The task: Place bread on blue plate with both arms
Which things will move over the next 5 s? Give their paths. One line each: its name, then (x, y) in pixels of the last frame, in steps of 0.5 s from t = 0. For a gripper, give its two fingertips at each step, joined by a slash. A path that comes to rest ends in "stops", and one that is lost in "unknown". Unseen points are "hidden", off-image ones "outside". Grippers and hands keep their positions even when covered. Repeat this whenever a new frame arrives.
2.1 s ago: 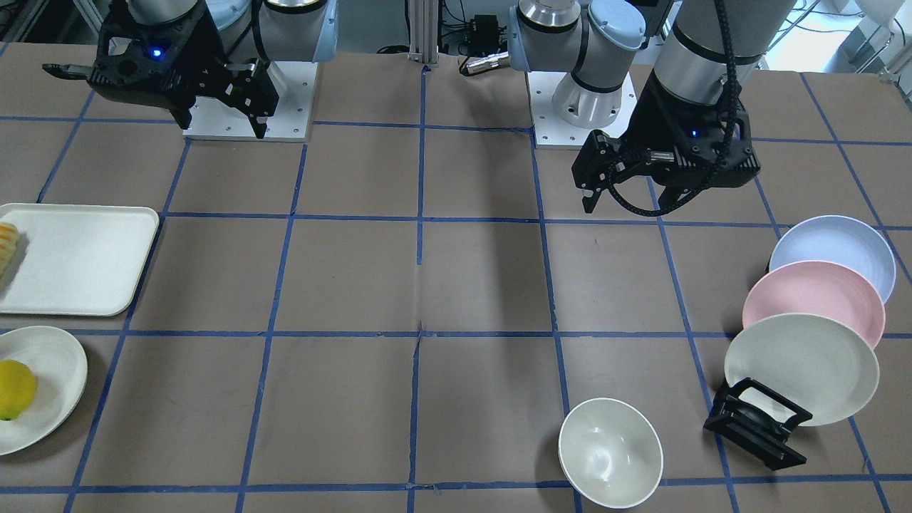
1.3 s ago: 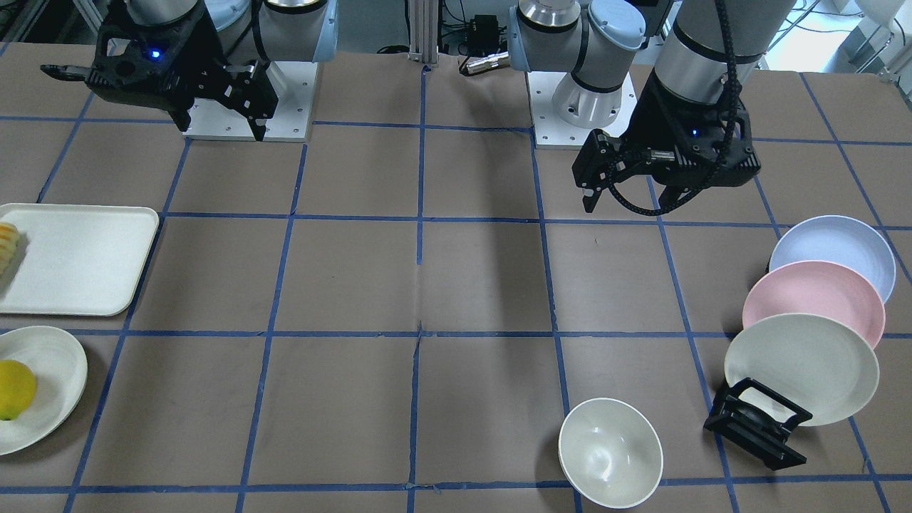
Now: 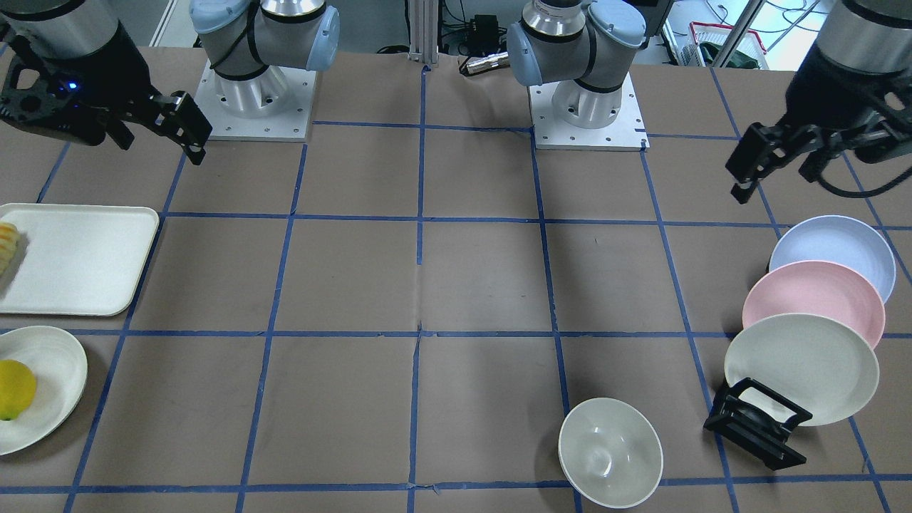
blue plate: (832, 265) (832, 265) (832, 265) (832, 265) (833, 265) (835, 265) (837, 265) (850, 232) (865, 191) (831, 180) (684, 239)
ridged yellow bread: (1, 249) (1, 249) (1, 249) (1, 249) (1, 249) (1, 249) (1, 249) (1, 239) (0, 226) (12, 215) (51, 211)
robot's left gripper: (803, 180)/(740, 199) (898, 165)/(861, 197) (906, 177)/(878, 212) (893, 189)/(865, 223) (892, 204)/(867, 237) (874, 224)/(867, 234) (869, 235)/(869, 235) (901, 206)/(901, 206) outside (881, 137)/(881, 137) (715, 224)/(715, 224)
robot's right gripper: (201, 158)/(135, 144) (128, 162)/(63, 149) (69, 174)/(3, 163) outside outside outside outside outside outside outside (59, 219)/(52, 218)

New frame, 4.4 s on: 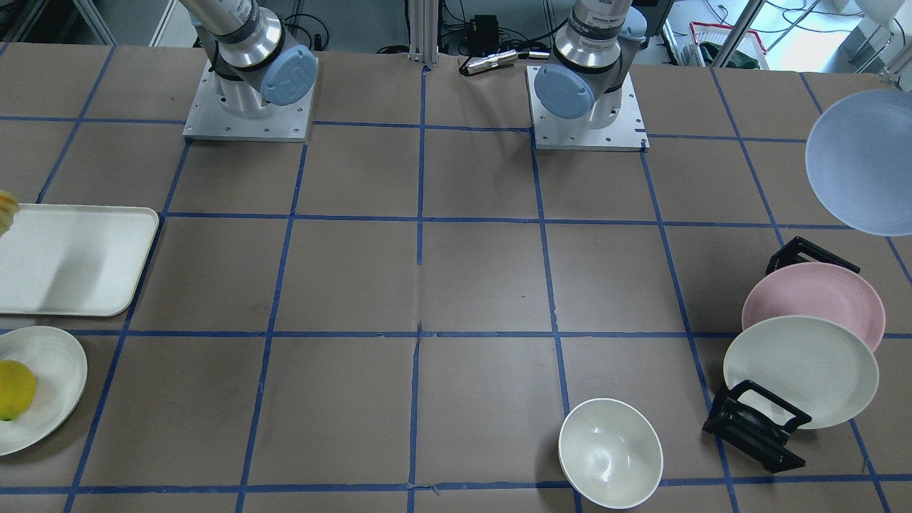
blue plate: (875, 162) (728, 221) (581, 280) (457, 328) (433, 330) (422, 331) stops
ridged yellow bread: (0, 217) (40, 212) (79, 207) (127, 211) (207, 246) (286, 276) (364, 300) (403, 318) (410, 331) stops
robot's left gripper: outside (764, 196)/(764, 196) (601, 277)/(601, 277) (500, 297)/(500, 297) (475, 301)/(475, 301) (480, 301)/(468, 307) (552, 283)/(508, 304) (627, 214)/(564, 227) (632, 191)/(563, 193) stops
robot's right gripper: outside (36, 223)/(29, 222) (91, 212)/(84, 211) (119, 211)/(113, 210) (199, 239)/(192, 238) (290, 284)/(283, 283) (373, 308)/(367, 307) (414, 319)/(408, 319) (424, 335)/(417, 335) (443, 335)/(395, 334) (417, 324)/(359, 323)

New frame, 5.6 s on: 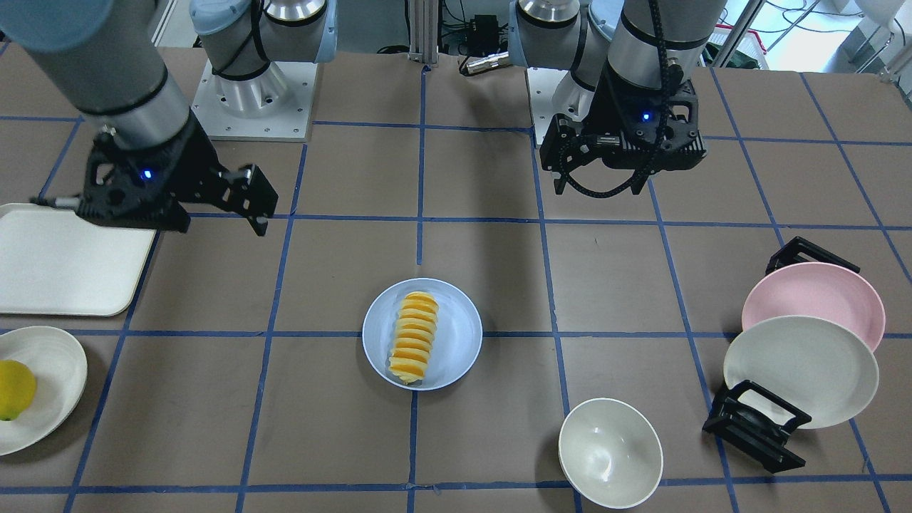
robot's right gripper: (265, 232)/(195, 229) (248, 176)/(177, 170) (255, 168)/(185, 163) stops

